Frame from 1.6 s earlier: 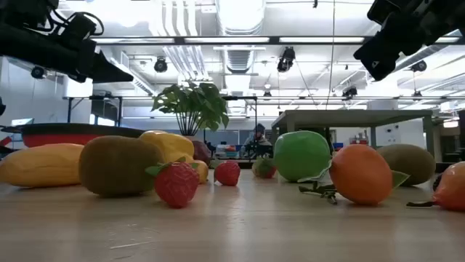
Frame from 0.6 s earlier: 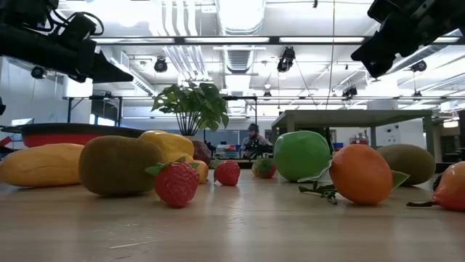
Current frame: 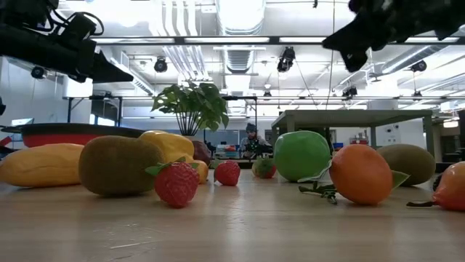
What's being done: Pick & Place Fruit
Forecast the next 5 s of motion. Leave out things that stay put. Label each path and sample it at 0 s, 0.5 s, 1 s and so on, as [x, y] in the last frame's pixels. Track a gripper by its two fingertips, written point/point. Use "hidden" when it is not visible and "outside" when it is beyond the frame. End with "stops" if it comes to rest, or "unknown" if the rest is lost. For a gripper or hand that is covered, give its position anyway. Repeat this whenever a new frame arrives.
robot's left gripper: [134, 87]/[135, 87] [134, 87]/[135, 87] [135, 87]/[135, 87] [132, 88]/[133, 88] [95, 79]/[103, 78] [86, 101]/[93, 102] [88, 110]/[93, 111] [96, 125]/[101, 126] [100, 138]/[104, 138] [104, 141]/[103, 141] [100, 139]/[100, 139]
robot's right gripper: [321, 46]/[321, 46] [303, 29]/[303, 29] [296, 33]/[296, 33] [295, 39]/[295, 39] [300, 59]/[300, 59] [303, 76]/[303, 76] [304, 75]/[304, 75] [304, 75]/[304, 75] [308, 81]/[308, 81] stops

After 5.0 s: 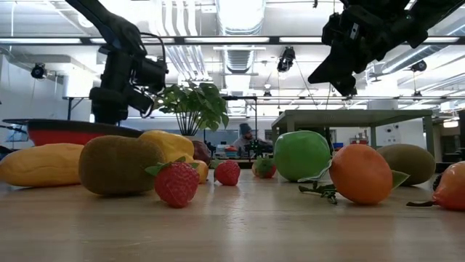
red and black colander: [81, 145] [118, 100] [155, 55] [203, 27] [255, 36] [277, 45] [272, 51] [259, 57] [247, 63] [241, 61] [240, 57]
robot's left gripper: [100, 139]/[100, 139] [112, 106]/[112, 106] [128, 66]/[128, 65] [185, 41]/[186, 39] [231, 52]/[232, 50] [248, 55]/[249, 54] [246, 60]/[247, 59] [220, 70]/[221, 69] [214, 69]/[215, 68] [210, 69]/[212, 68] [211, 66]/[212, 65]
robot's right gripper: [308, 81]/[308, 81] [309, 82]/[309, 82] [316, 86]/[316, 86] [333, 61]/[333, 61] [339, 40]/[339, 40] [340, 36]/[340, 36] [340, 37]/[340, 37] [323, 14]/[323, 14] outside [281, 15]/[270, 16] [275, 35]/[265, 33]

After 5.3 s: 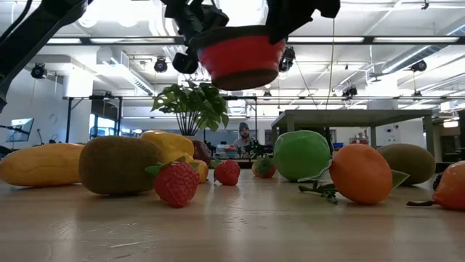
red and black colander: [239, 57] [243, 53] [289, 53] [331, 62] [360, 83] [364, 91] [362, 94] stops
robot's left gripper: [210, 66]/[211, 65] [215, 66]/[217, 63] [209, 71]/[217, 57] [219, 71]/[226, 60] [233, 63]/[238, 53] [244, 58]/[249, 48] [243, 59]/[249, 49] [236, 54]/[242, 46] [226, 18]/[234, 10] [197, 4]/outside outside
robot's right gripper: [272, 43]/[266, 40] [273, 44]/[273, 44] [302, 43]/[302, 43] [338, 49]/[337, 49] [358, 73]/[358, 73] [364, 84]/[364, 83] [361, 84]/[361, 83] [352, 52]/[351, 55] [341, 16]/[339, 20] [347, 31]/[345, 33] [376, 54]/[374, 57]

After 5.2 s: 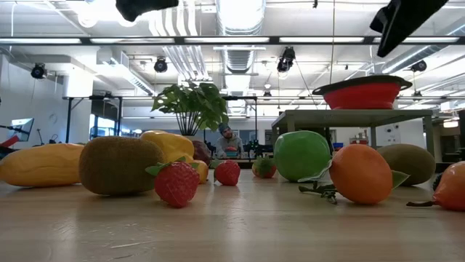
robot's left gripper: [178, 5]/outside [179, 21]/[180, 10] [178, 25]/[179, 14] [177, 29]/[178, 19] [176, 33]/[177, 23] stops
robot's right gripper: [389, 52]/[384, 56] [412, 65]/[409, 70] [437, 128]/[434, 128] [428, 154]/[426, 154] [420, 162]/[419, 162] [416, 175]/[416, 174] [415, 179]/[415, 179] [416, 178]/[416, 178] [394, 139]/[394, 139] [366, 60]/[366, 60] [363, 46]/[363, 46]

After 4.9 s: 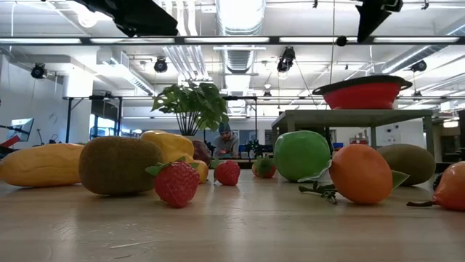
small dark cherry: [341, 41] [354, 68] hidden hidden hidden hidden hidden hidden hidden hidden hidden
robot's left gripper: [176, 33]/[176, 25] [176, 33]/[176, 25] [175, 36]/[175, 28] [175, 37]/[174, 29] [175, 37]/[174, 29] [175, 36]/[174, 29] [175, 36]/[174, 29] [175, 36]/[174, 29] [175, 37]/[174, 29] [172, 43]/[171, 35] [163, 58]/[161, 51]
robot's right gripper: [361, 43]/[361, 43] [369, 66]/[369, 66] [366, 90]/[366, 90] [368, 99]/[368, 99] [369, 98]/[369, 98] [367, 96]/[371, 95] [362, 69]/[367, 69] [357, 51]/[360, 52] [343, 33]/[344, 34] [342, 16]/[342, 19] [348, 26]/[348, 26]

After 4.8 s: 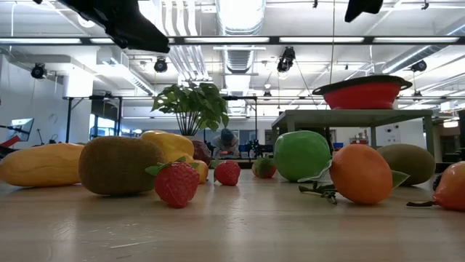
robot's left gripper: [167, 51]/[167, 44] [155, 65]/[153, 58] [128, 56]/[119, 41] [82, 52]/[71, 36] [52, 88]/[37, 75] [52, 93]/[38, 82] [103, 86]/[98, 81] [145, 74]/[145, 71] [156, 70]/[156, 66] stops
robot's right gripper: [349, 21]/[349, 22] [348, 26]/[348, 26] [356, 38]/[356, 38] [353, 38]/[353, 38] [350, 38]/[350, 38] [346, 36]/[346, 36] [367, 48]/[367, 48] outside/[464, 77] outside outside outside

